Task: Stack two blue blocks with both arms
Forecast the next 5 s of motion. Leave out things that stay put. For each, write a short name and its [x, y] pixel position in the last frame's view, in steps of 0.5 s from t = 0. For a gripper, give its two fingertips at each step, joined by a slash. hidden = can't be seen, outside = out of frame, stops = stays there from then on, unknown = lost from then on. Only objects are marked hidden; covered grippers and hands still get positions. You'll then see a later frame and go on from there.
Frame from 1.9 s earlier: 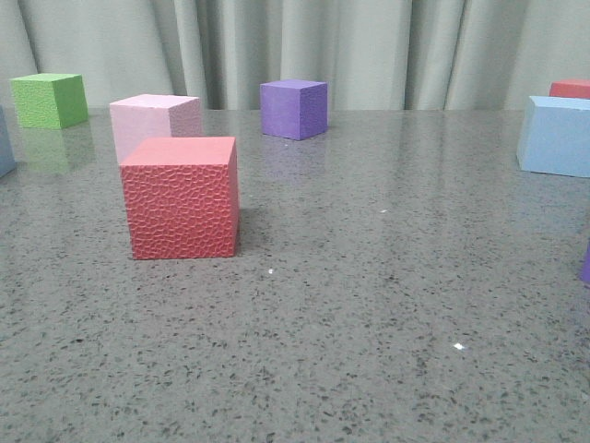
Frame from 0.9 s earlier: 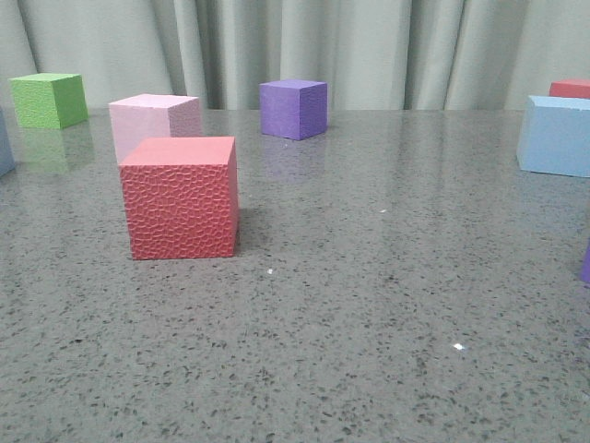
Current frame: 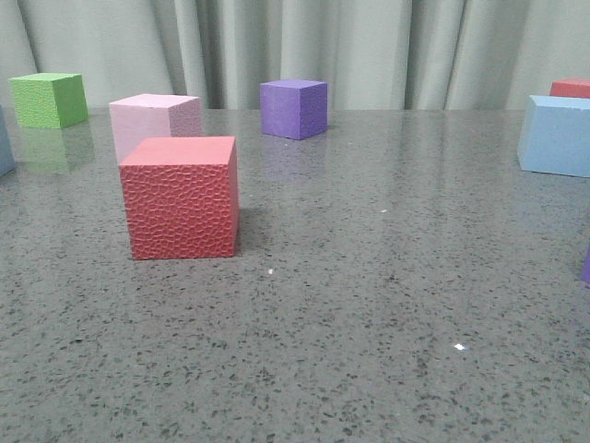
light blue block: [559, 136] [559, 136] [559, 136] [559, 136] [559, 136] [559, 136] [559, 136] [545, 134] [459, 124] [373, 114] [321, 114]
robot's right gripper: outside outside outside outside outside [547, 64]/outside [531, 110]/outside [535, 119]/outside [494, 78]/[546, 89] [340, 48]/[390, 60] [288, 98]/[339, 109]

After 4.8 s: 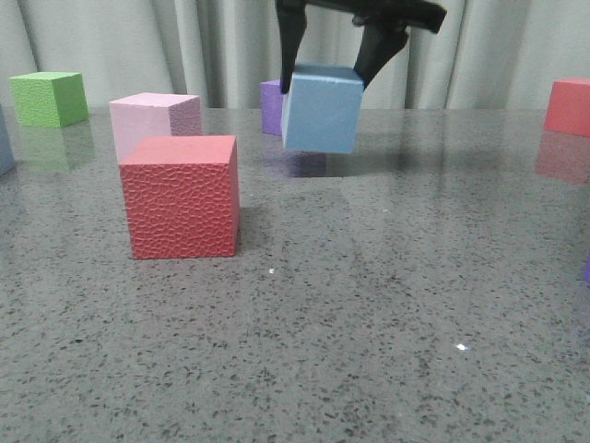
light blue block: [322, 108] [320, 124] [319, 140] stops
light blue block: [2, 143] [2, 143] [2, 143] [2, 143] [2, 143] [2, 143] [2, 143] [1, 143] [13, 92] [94, 20] [222, 36]
robot's left gripper: outside outside outside outside outside outside outside outside outside outside [214, 3]/outside
robot's right gripper: [291, 92]/[342, 103] [287, 99]/[342, 111] [282, 93]/[346, 108] outside outside outside outside outside outside outside outside

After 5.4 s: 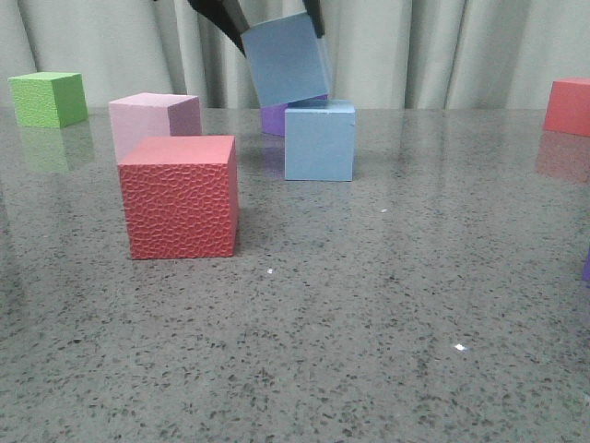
light blue block: [287, 59] [302, 66] [307, 69] stops
robot's left gripper: [258, 20]/outside [267, 26]/[316, 1] outside outside outside outside outside outside outside outside outside

